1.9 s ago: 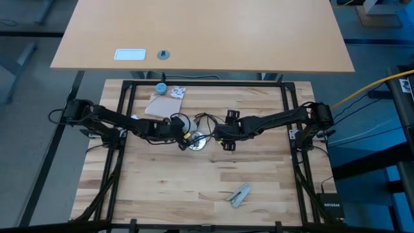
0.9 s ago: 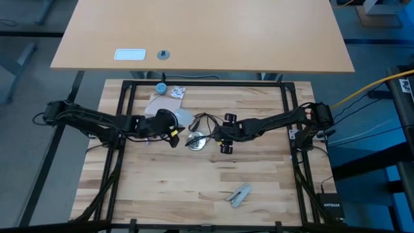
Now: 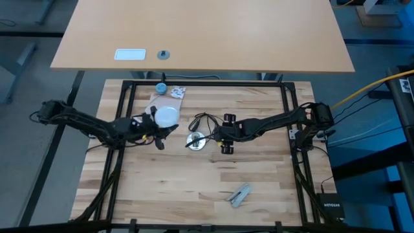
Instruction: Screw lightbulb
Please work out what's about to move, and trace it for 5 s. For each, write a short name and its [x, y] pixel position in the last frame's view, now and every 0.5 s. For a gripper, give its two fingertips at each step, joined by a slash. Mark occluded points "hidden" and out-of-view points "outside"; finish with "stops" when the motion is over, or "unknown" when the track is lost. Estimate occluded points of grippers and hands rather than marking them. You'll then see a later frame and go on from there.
white lightbulb: [166, 119] [173, 121] [184, 124] [193, 126] stops
robot's left gripper: [177, 119]/[178, 125] [182, 122]/[183, 128] [198, 128]/[199, 134] [199, 126]/[200, 132] [202, 129]/[203, 135] stops
robot's right gripper: [220, 137]/[221, 130] [203, 132]/[204, 125] [201, 127]/[203, 120] [201, 126]/[203, 119] [202, 124]/[205, 117] [202, 123]/[205, 117] [204, 119]/[207, 112] [199, 120]/[202, 112] [197, 126]/[200, 119] stops

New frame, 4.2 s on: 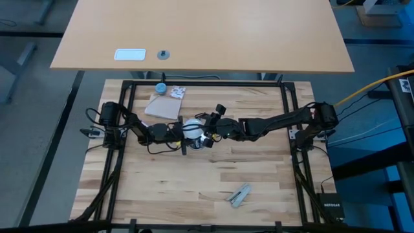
robot's right gripper: [197, 126]/[200, 119] [197, 127]/[200, 120] [196, 127]/[199, 120] [196, 125]/[199, 118] [197, 129]/[199, 121] [198, 128]/[201, 121] [198, 128]/[201, 121] [196, 130]/[200, 120] [201, 129]/[204, 118] [205, 137]/[208, 126] [201, 126]/[205, 116]

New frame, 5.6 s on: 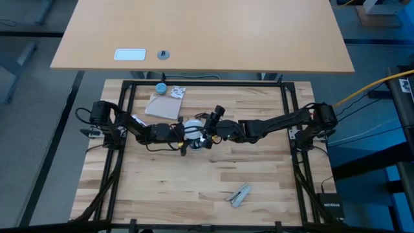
robot's right gripper: [196, 127]/[199, 117] [196, 128]/[200, 118] [197, 128]/[200, 118] [197, 128]/[201, 118] [197, 128]/[201, 118] [199, 133]/[202, 123] [202, 149]/[205, 139] [203, 157]/[204, 147] [202, 143]/[205, 135] [203, 141]/[206, 133] [204, 148]/[205, 139]

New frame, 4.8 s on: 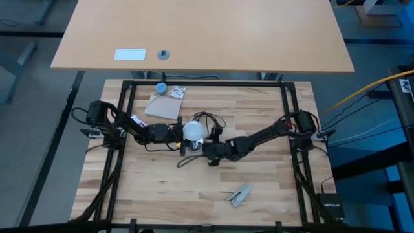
coiled black power cord: [206, 121] [206, 121] [206, 121] [206, 121] [206, 121] [203, 118] [199, 116] stops
robot's right gripper: [204, 147]/[205, 138] [203, 147]/[203, 138] [198, 153]/[197, 143] [198, 156]/[197, 147] [200, 149]/[201, 141] [202, 144]/[205, 135] [202, 144]/[204, 136] [205, 136]/[208, 127] [207, 124]/[211, 115] [202, 122]/[206, 113] [196, 124]/[199, 114]

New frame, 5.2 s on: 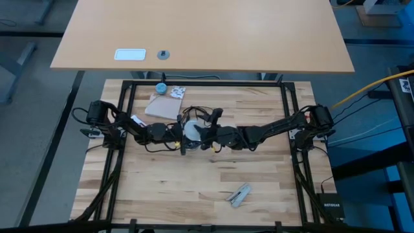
white lightbulb: [193, 131] [193, 132] [193, 135] [189, 147] [185, 158] [184, 161] [184, 163] [184, 163] [185, 161] stops
robot's left gripper: [200, 129]/[201, 136] [202, 129]/[203, 137] [202, 135]/[202, 142] [199, 151]/[198, 157] [189, 169]/[189, 173] [181, 168]/[181, 173] [184, 162]/[183, 169] [185, 162]/[184, 170] [185, 160]/[184, 169] [185, 157]/[185, 167] [186, 157]/[185, 167]
robot's right gripper: [194, 126]/[197, 117] [192, 128]/[195, 118] [197, 121]/[201, 111] [207, 118]/[210, 108] [208, 119]/[211, 110] [208, 119]/[211, 110] [208, 121]/[210, 111] [208, 124]/[209, 114] [211, 126]/[212, 116] stops

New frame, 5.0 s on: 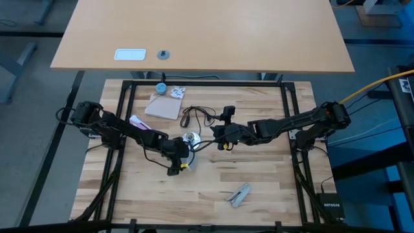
white lightbulb: [188, 160] [188, 161] [188, 161] [188, 161] [195, 159] [198, 154] [197, 132] [188, 117] [183, 120] [194, 126] [192, 127]
robot's left gripper: [186, 157]/[185, 167] [186, 157]/[185, 167] [186, 158]/[185, 165] [186, 158]/[185, 165] [194, 159]/[193, 166] [197, 155]/[197, 162] [197, 130]/[197, 137] [188, 117]/[190, 123] [186, 121]/[187, 128] [196, 126]/[198, 133] [193, 127]/[194, 134]
robot's right gripper: [211, 126]/[212, 116] [211, 126]/[212, 116] [211, 126]/[212, 116] [211, 126]/[212, 116] [211, 126]/[212, 116] [211, 126]/[212, 116] [210, 126]/[212, 116] [210, 126]/[212, 116] [199, 129]/[202, 120] [199, 129]/[203, 120] [201, 126]/[205, 118]

